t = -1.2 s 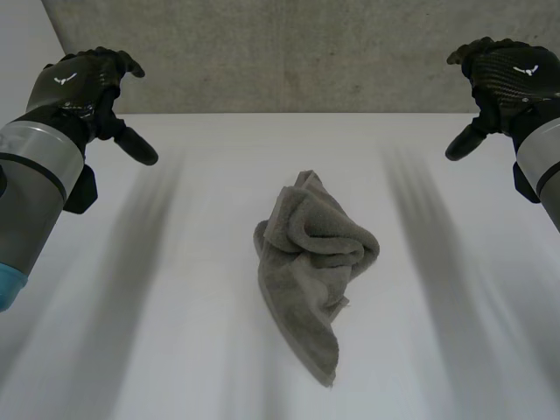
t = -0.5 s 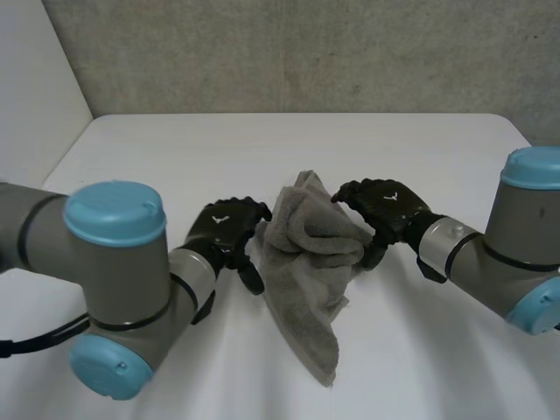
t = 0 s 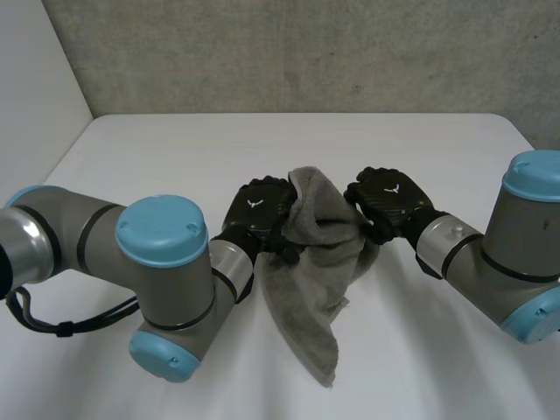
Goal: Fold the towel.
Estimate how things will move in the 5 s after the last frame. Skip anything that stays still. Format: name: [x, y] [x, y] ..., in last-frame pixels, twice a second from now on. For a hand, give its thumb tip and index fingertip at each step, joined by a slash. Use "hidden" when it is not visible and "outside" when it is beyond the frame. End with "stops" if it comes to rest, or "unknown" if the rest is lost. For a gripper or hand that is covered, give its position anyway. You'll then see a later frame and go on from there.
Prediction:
gray towel: [312, 262] [302, 254] [291, 256] [279, 265] [278, 273] [317, 277] [331, 280] [337, 281] [339, 277] [327, 59] [318, 122]
left hand: [295, 258]/[293, 195] [242, 210]/[248, 166] [206, 221]/[219, 179] [181, 272]/[200, 218] [164, 313]/[190, 250] [182, 315]/[210, 253] [209, 301]/[235, 249] [233, 283]/[255, 244] [233, 259]/[247, 237] outside outside
right hand: [363, 230]/[347, 199] [378, 235]/[354, 174] [366, 239]/[340, 179] [335, 242]/[314, 206] [327, 248]/[310, 230] [412, 265]/[395, 248] [413, 262]/[386, 223] [398, 250]/[364, 197] [405, 230]/[387, 207] outside outside

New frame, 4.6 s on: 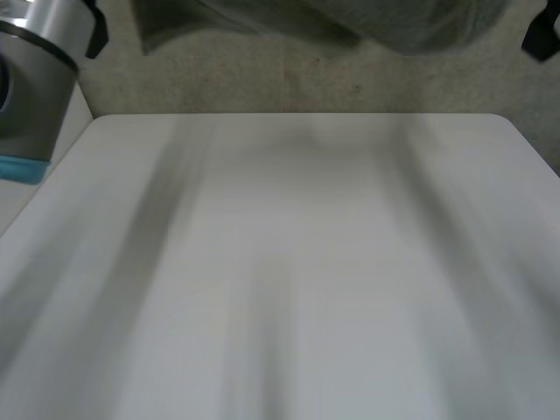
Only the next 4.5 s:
gray towel: [324, 4] [317, 151] [317, 237] [318, 232] [319, 213] [330, 148] [315, 178] [321, 223] [318, 244] [314, 247]
left hand: outside outside [191, 253]/[205, 230] [182, 251]/[196, 228] [143, 192]/[155, 166] [150, 136]/[160, 110] [170, 205]/[178, 182] [159, 235]/[170, 211] [155, 264]/[167, 233] [144, 286]/[153, 253]
right hand: outside outside [421, 269]/[413, 252] [455, 255]/[445, 236] [475, 149]/[466, 132] [466, 100]/[458, 82] [436, 174]/[428, 160] [472, 200]/[463, 187] [487, 217]/[477, 202] [488, 223]/[478, 209]

